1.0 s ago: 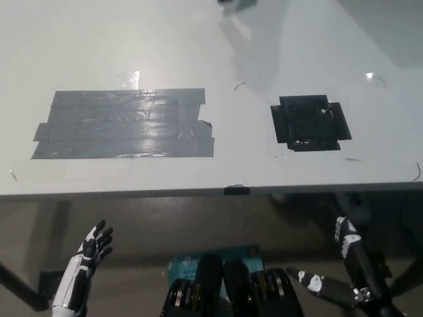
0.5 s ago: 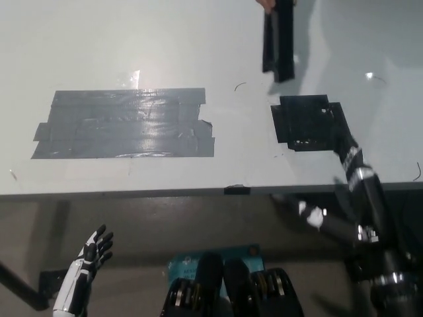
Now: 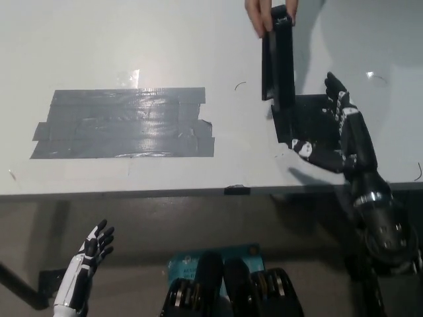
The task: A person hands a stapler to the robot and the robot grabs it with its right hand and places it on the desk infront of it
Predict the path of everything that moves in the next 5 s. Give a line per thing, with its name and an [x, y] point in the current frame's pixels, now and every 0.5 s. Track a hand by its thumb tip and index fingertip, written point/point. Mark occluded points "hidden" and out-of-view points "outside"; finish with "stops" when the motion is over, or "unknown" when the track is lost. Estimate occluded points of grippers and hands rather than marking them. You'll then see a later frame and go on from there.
black stapler: [279, 59] [293, 66] [307, 61] [306, 57] [307, 54] [303, 67] [283, 77] [235, 105] [228, 127] [243, 134] [255, 142]
left robot hand: [93, 239]/[106, 221] [95, 239]/[107, 221] [96, 236]/[108, 218] [98, 235]/[110, 215] [99, 231]/[111, 211] [99, 229]/[113, 210] [101, 227]/[119, 211] [107, 222]/[127, 209] [110, 219]/[130, 208] [110, 218]/[131, 206] [111, 216]/[133, 206]
right robot hand: [284, 141]/[330, 73] [286, 101]/[337, 40] [274, 90]/[323, 31] [272, 87]/[319, 24] [284, 71]/[318, 42] [285, 80]/[308, 52] [269, 92]/[287, 62] [231, 120]/[236, 90] [228, 143]/[227, 111] [245, 150]/[241, 118] [259, 161]/[241, 123]
human hand: [293, 24]/[269, 30] [303, 30]/[279, 38] [316, 20]/[292, 28] [309, 17]/[284, 26] [315, 15]/[291, 24] [307, 28]/[285, 38] outside outside outside outside outside

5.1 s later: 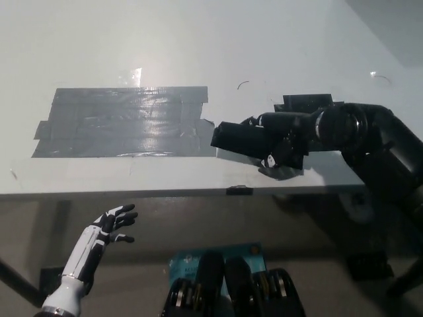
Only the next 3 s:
black stapler: [258, 143] [266, 154] [268, 159] stops
left robot hand: [111, 215]/[133, 205] [110, 214]/[133, 205] [111, 214]/[133, 205] [112, 214]/[133, 204] [115, 218]/[132, 206] [125, 234]/[125, 219] [120, 263]/[130, 244]
right robot hand: [261, 164]/[241, 124] [269, 176]/[248, 132] [275, 167]/[259, 114] [283, 133]/[277, 68] [305, 92]/[326, 7] [339, 197]/[368, 84] [320, 304]/[338, 228]

